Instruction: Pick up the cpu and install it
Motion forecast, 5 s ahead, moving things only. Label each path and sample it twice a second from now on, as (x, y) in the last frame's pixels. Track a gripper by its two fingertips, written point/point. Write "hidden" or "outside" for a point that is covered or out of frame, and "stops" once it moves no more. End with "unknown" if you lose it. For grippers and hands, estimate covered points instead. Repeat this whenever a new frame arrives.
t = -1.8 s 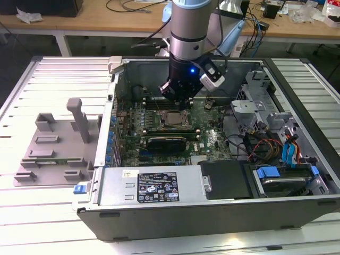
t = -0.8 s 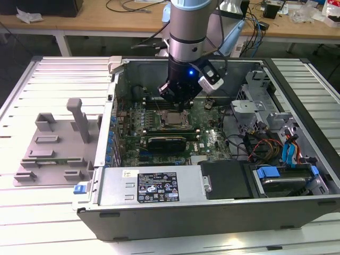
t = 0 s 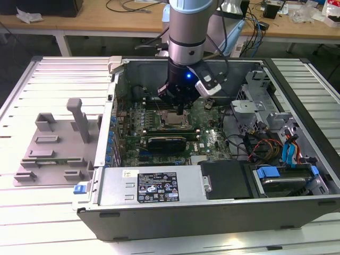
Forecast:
thin metal socket locking lever: (183, 119) (182, 120) (180, 121) (178, 122) (176, 123) (176, 123) (175, 124) stops
gripper: (178, 114)/(178, 114) (177, 115)/(177, 115) (173, 115)/(172, 115) (170, 116)/(170, 116) (167, 118)/(167, 118) stops

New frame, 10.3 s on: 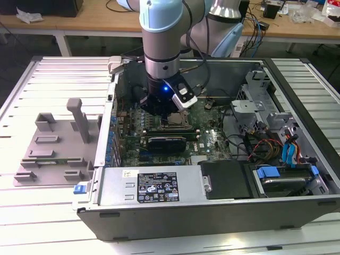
gripper: (165, 123)/(165, 123) (165, 122)/(165, 123) (165, 121)/(165, 122) (165, 118)/(165, 118) (166, 116)/(166, 116) (175, 116)/(174, 116) (176, 114)/(176, 114) (176, 113)/(176, 113) (176, 113)/(176, 113) (176, 113)/(176, 113) (170, 113)/(170, 113)

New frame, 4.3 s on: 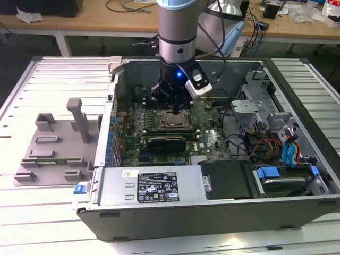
gripper: (176, 113)/(176, 113) (175, 113)/(175, 113) (163, 113)/(163, 113) (163, 112)/(162, 112) (163, 107)/(163, 107) (159, 107)/(159, 107) (158, 104)/(157, 104) (151, 102)/(151, 102) (149, 100)/(149, 100) (149, 98)/(148, 98) (158, 98)/(157, 98)

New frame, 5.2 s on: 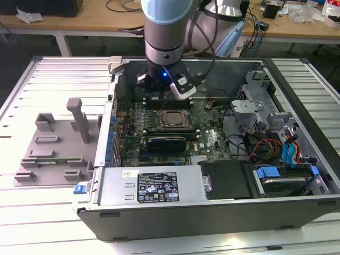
thin metal socket locking lever: (163, 103) (165, 103) (166, 104) (168, 105) (169, 106) stops
gripper: (162, 98)/(162, 98) (167, 98)/(167, 98) (169, 100)/(169, 100) (169, 102)/(169, 102) (171, 103)/(170, 103) (171, 103)/(171, 103) (172, 104)/(172, 104) (173, 105)/(173, 105) stops

